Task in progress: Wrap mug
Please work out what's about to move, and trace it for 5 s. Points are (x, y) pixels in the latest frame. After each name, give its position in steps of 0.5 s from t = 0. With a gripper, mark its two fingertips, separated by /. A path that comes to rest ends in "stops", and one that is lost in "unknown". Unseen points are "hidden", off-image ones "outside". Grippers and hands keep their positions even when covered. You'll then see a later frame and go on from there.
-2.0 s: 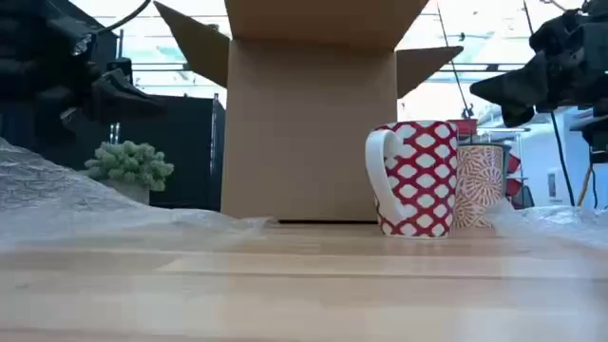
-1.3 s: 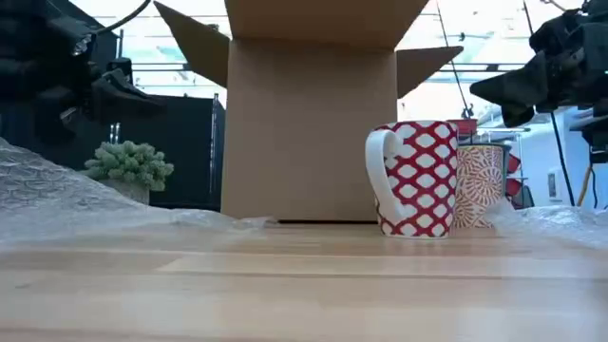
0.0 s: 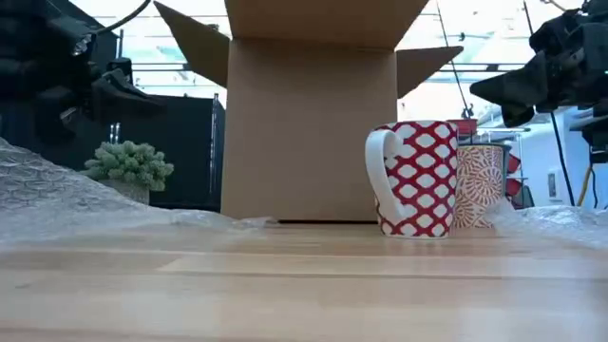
left gripper: (164, 108)/(160, 105) (164, 108)/(160, 105) (164, 108)/(160, 105) (163, 108)/(160, 105) (164, 108)/(160, 104) (165, 99)/(160, 99) (164, 69)/(157, 73) outside outside outside (445, 15)/(418, 17)

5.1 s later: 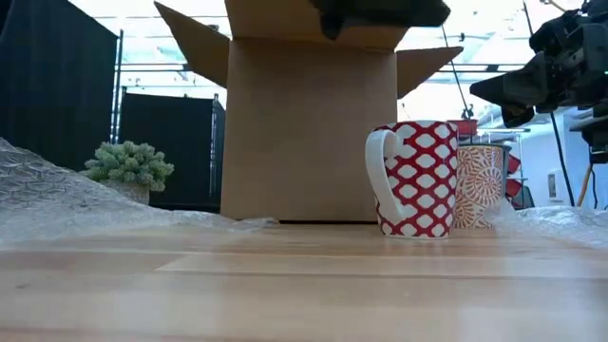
red and white patterned mug: (414, 179) (415, 179) (415, 179) (408, 179) (408, 137) (351, 47) (184, 21) (71, 35) (25, 47) (11, 61) (3, 84)
bubble wrap sheet: (62, 204) (62, 204) (62, 204) (62, 204) (62, 204) (62, 204) (62, 204) (62, 204) (62, 204) (62, 204) (95, 196)
left gripper: (445, 15)/(418, 17) (443, 78)/(419, 76) (442, 142)/(421, 134) (438, 142)/(424, 137) (433, 92)/(420, 88) (429, 18)/(416, 15) outside outside outside outside outside
right gripper: (470, 88)/(474, 91) (470, 88)/(474, 91) (470, 88)/(474, 91) (470, 88)/(474, 91) (470, 88)/(474, 91) (470, 88)/(474, 91) (470, 80)/(473, 84) outside outside outside (227, 146)/(243, 141)

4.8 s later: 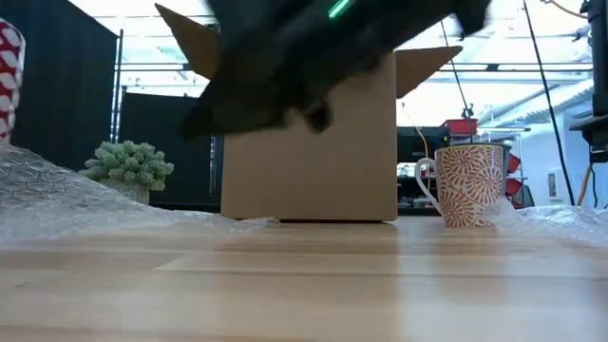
red and white patterned mug: (3, 84) hidden hidden hidden hidden (100, 33) (195, 71) (217, 139) (228, 158) stops
bubble wrap sheet: (62, 204) (145, 183) (228, 161) (247, 154) (266, 147) (233, 152) (223, 152) stops
left gripper: outside outside outside outside outside outside (217, 33)/(204, 28) (230, 89)/(216, 84) (210, 47)/(192, 42) outside outside
right gripper: (182, 131)/(204, 125) (293, 169)/(302, 164) (404, 207)/(399, 203) (385, 216)/(380, 212) (366, 225)/(361, 220) (351, 226)/(347, 221) (318, 109)/(313, 105) (298, 85)/(294, 81) (306, 85)/(301, 80) (354, 165)/(350, 161) (364, 202)/(360, 197)

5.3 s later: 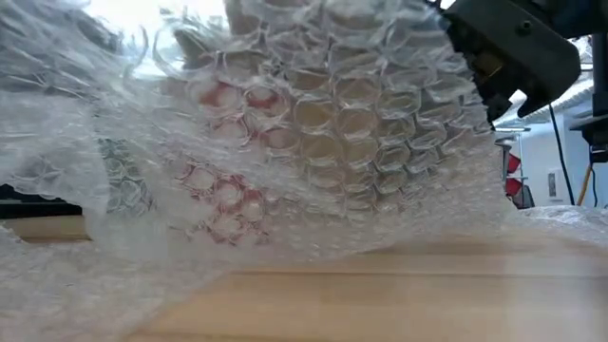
bubble wrap sheet: (223, 152) (223, 152) (234, 150) (254, 145) (275, 135) (286, 135) (291, 136) (296, 137) (299, 137) (286, 135) (256, 164)
right gripper: (363, 215)/(359, 210) (357, 215)/(353, 210) (355, 215)/(351, 210) (355, 215)/(351, 210) (356, 215)/(352, 210) (358, 215)/(354, 210) (361, 216)/(357, 211) (364, 216)/(359, 211) (367, 217)/(363, 212) (378, 212)/(373, 207) (408, 216)/(403, 212)

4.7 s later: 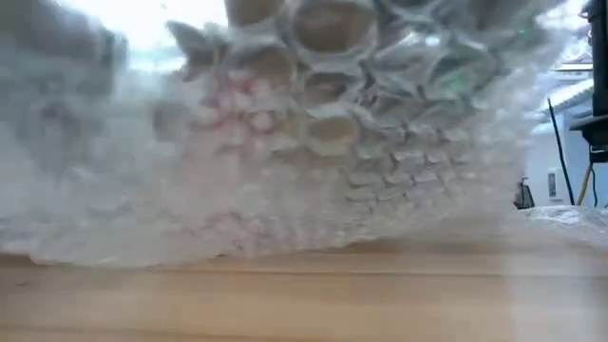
red and white patterned mug: (230, 160) (230, 160) (232, 159) (233, 159) (235, 159) (243, 159) (245, 159) (245, 159) (245, 159) (245, 159) (234, 150)
bubble wrap sheet: (266, 133) (249, 184) (276, 238) (299, 261) (301, 262) stops
right gripper: (389, 204)/(385, 199) (420, 225)/(415, 220) (432, 237)/(425, 233) (407, 203)/(401, 199) (401, 226)/(394, 221) (426, 247)/(417, 243) (369, 93)/(364, 88) outside (215, 10)/(226, 3) (227, 78)/(239, 70) (222, 133)/(232, 122)

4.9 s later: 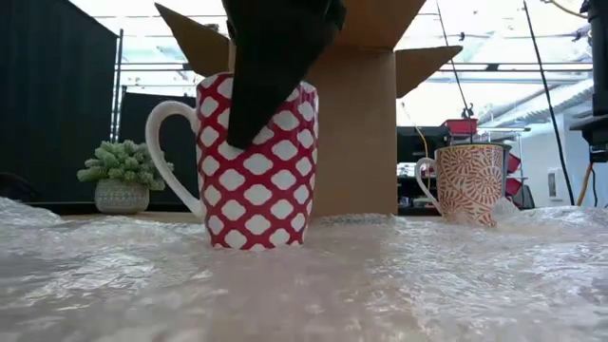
red and white patterned mug: (249, 161) (173, 103) (165, 136) (163, 152) (163, 160) stops
bubble wrap sheet: (306, 263) (302, 261) (302, 261) (302, 261) (302, 261) (302, 261) (302, 261) (302, 261) (296, 252) (261, 228) (261, 228)
right gripper: (237, 146)/(245, 133) (160, 82)/(181, 78) (149, 117)/(169, 113) (129, 104)/(161, 103) (116, 89)/(157, 90) outside (424, 153)/(399, 148) (425, 256)/(407, 241) (409, 256)/(392, 241) stops

